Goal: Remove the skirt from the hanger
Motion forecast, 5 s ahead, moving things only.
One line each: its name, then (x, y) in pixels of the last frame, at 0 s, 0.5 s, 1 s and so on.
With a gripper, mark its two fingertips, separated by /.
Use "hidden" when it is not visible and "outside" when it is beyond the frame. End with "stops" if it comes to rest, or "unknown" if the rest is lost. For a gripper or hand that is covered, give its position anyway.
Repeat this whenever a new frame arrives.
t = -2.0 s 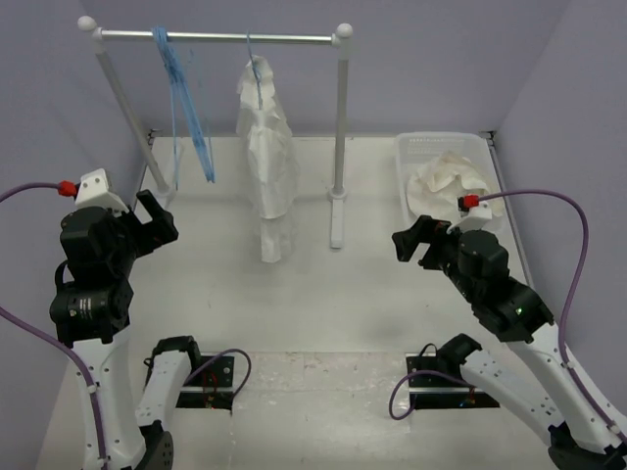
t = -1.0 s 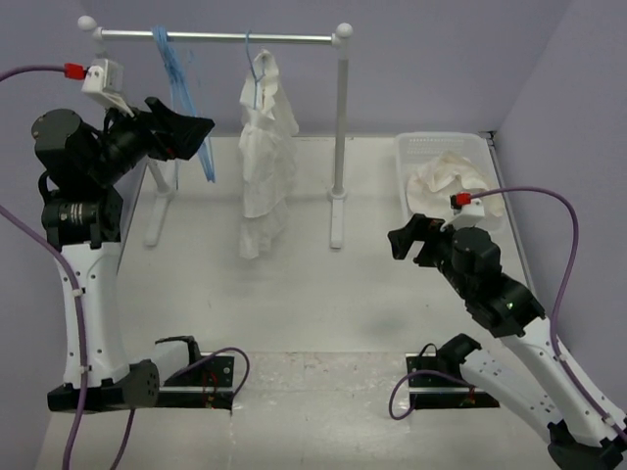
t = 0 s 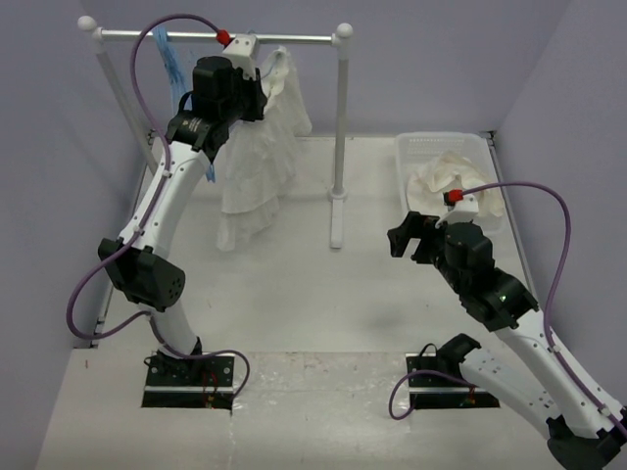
white ruffled skirt: (263, 149) (268, 149) (269, 146) (260, 170) (276, 180) (266, 173) (263, 195) (270, 174) (292, 191) (297, 196) (287, 248)
blue wire hanger: (251, 90) (255, 87) (240, 88) (239, 111) (260, 130) (252, 139) (269, 167) (257, 137) (260, 148) (251, 177) (239, 227)
robot's left gripper: (262, 99)/(266, 99) (266, 87)/(266, 87) (257, 77)/(257, 77) (250, 102)/(250, 102) (270, 114)/(270, 114) (262, 116)/(262, 116) (288, 147)/(289, 147) (259, 117)/(260, 117) (256, 104)/(256, 104) (264, 144)/(264, 144) (262, 202)/(262, 202)
robot's right gripper: (390, 230)/(425, 232) (387, 231)/(423, 231) (374, 237)/(408, 228) (306, 276)/(332, 243) (258, 232)/(294, 204) (274, 221)/(275, 220) (292, 251)/(293, 251) (327, 293)/(327, 293) (334, 298)/(334, 298) (314, 274)/(346, 269) (324, 257)/(357, 239)

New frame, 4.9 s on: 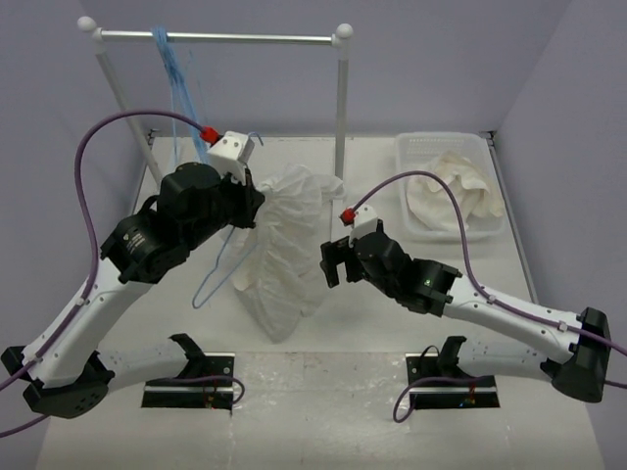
white ruffled skirt: (287, 245) (287, 266) (297, 264) (313, 271) stops
blue wire hanger: (240, 223) (233, 252) (226, 253) (229, 219) (254, 159) (265, 107) (266, 102) (226, 95) (217, 104) (217, 110) (217, 110)
robot's left gripper: (263, 196)/(263, 196) (261, 226)/(261, 226) (254, 227)/(254, 227) (242, 197)/(242, 197) (266, 128)/(266, 128) (270, 70)/(270, 70) (270, 73)/(270, 73) (225, 62)/(225, 62) (211, 74)/(221, 74) (191, 71)/(236, 73) (128, 128)/(174, 118)
robot's right gripper: (322, 262)/(355, 246) (324, 243)/(342, 212) (351, 219)/(351, 219) (378, 223)/(381, 222) (360, 237)/(389, 225) (365, 239)/(396, 228) (368, 238)/(400, 227) stops

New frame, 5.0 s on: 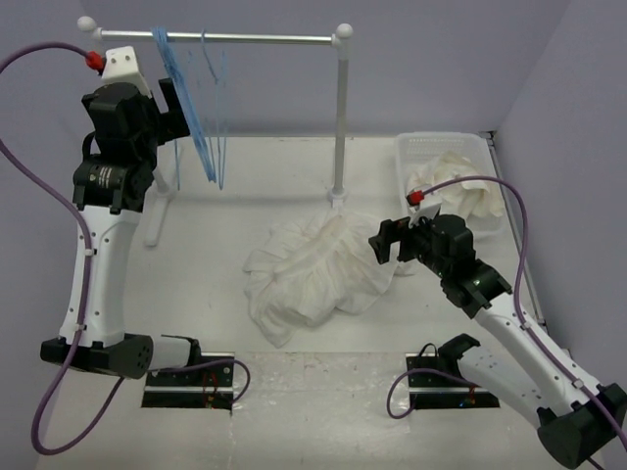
bundle of blue wire hangers: (185, 104) (185, 104) (182, 104) (172, 102) (171, 105) (169, 106) (173, 105) (179, 103) (178, 102) (166, 106) (165, 105)
second blue wire hanger: (173, 110) (171, 110) (165, 109) (153, 104) (141, 94) (137, 101) (139, 107) (149, 103) (151, 101) (139, 106) (135, 105)
third blue wire hanger: (188, 104) (188, 104) (186, 104) (176, 102) (175, 105) (174, 106) (179, 105) (184, 103) (182, 102) (170, 106) (170, 105)
robot's left gripper: (128, 122)/(175, 112) (145, 146)/(179, 140) (170, 135)/(172, 135) (162, 127)/(162, 127) (155, 113)/(155, 113) (149, 120)/(149, 120) (135, 124)/(161, 120) (114, 110)/(159, 104) (162, 101)/(202, 100) (166, 106)/(207, 101) (164, 115)/(205, 111)

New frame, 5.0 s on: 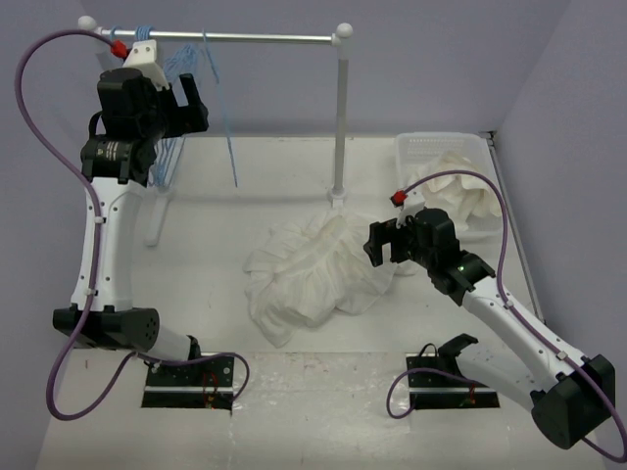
bundle of blue wire hangers: (165, 106) (167, 98) (169, 96) (173, 95) (176, 96) (177, 96) (177, 95) (175, 98) (171, 103) stops
third blue wire hanger: (169, 106) (171, 99) (174, 97) (178, 96) (181, 97) (182, 97) (182, 96) (177, 99) (172, 102) (166, 96) (172, 95)
robot's left gripper: (165, 115)/(205, 110) (162, 120)/(203, 115) (152, 116)/(195, 113) (153, 114)/(196, 114) (137, 102)/(182, 104) (141, 103)/(183, 109) (143, 108)/(184, 114) (156, 110)/(173, 112) (161, 111)/(162, 111) (156, 102)/(156, 102) (164, 99)/(164, 99)

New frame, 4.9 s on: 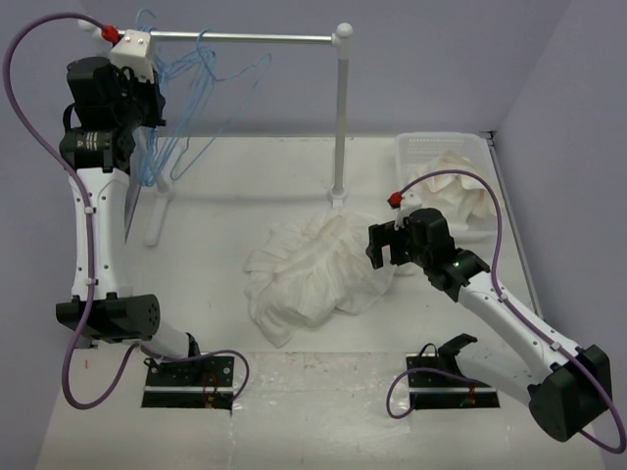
white ruffled skirt: (315, 272) (315, 272) (315, 272) (315, 272) (315, 272) (315, 272) (332, 249) (385, 196) (444, 148) (445, 173) (448, 186)
blue wire hanger: (216, 103) (216, 103) (214, 103) (216, 101) (215, 100) (216, 104) (221, 108) (225, 108) (229, 105) stops
second blue wire hanger: (133, 102) (133, 102) (133, 100) (132, 99) (132, 98) (132, 101) (134, 104) (137, 106) (141, 106) (147, 104) (154, 102)
third blue wire hanger: (169, 94) (180, 98) (182, 102) (184, 101) (185, 100) (182, 102) (183, 106) (188, 108) (192, 108) (198, 106) (201, 103)
robot's left gripper: (163, 99)/(163, 99) (176, 103)/(176, 103) (155, 102)/(196, 108) (93, 96)/(147, 91) (102, 117)/(153, 109) (141, 158)/(185, 153) (144, 165)/(188, 162) (154, 178)/(196, 176) (159, 176)/(199, 174) (166, 179)/(204, 175) (168, 184)/(205, 178)
robot's right gripper: (367, 250)/(398, 239) (367, 250)/(398, 239) (367, 250)/(399, 239) (370, 245)/(402, 235) (374, 241)/(407, 232) (308, 268)/(338, 255) (319, 267)/(320, 266) (409, 143)/(410, 143) (458, 103)/(460, 103) (463, 138)/(464, 139) (488, 169)/(488, 170)

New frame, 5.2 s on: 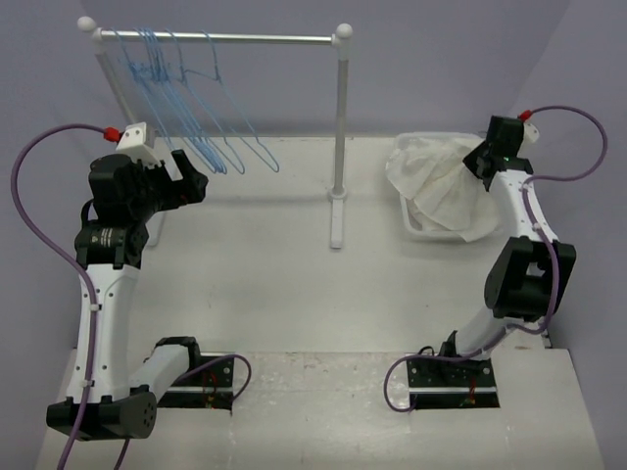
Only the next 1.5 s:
robot's left gripper: (168, 184)/(205, 178) (167, 187)/(204, 179) (163, 186)/(201, 179) (159, 204)/(198, 197)
robot's right gripper: (471, 163)/(472, 164) (437, 178)/(444, 184) (441, 154)/(468, 176) (454, 209)/(484, 232)

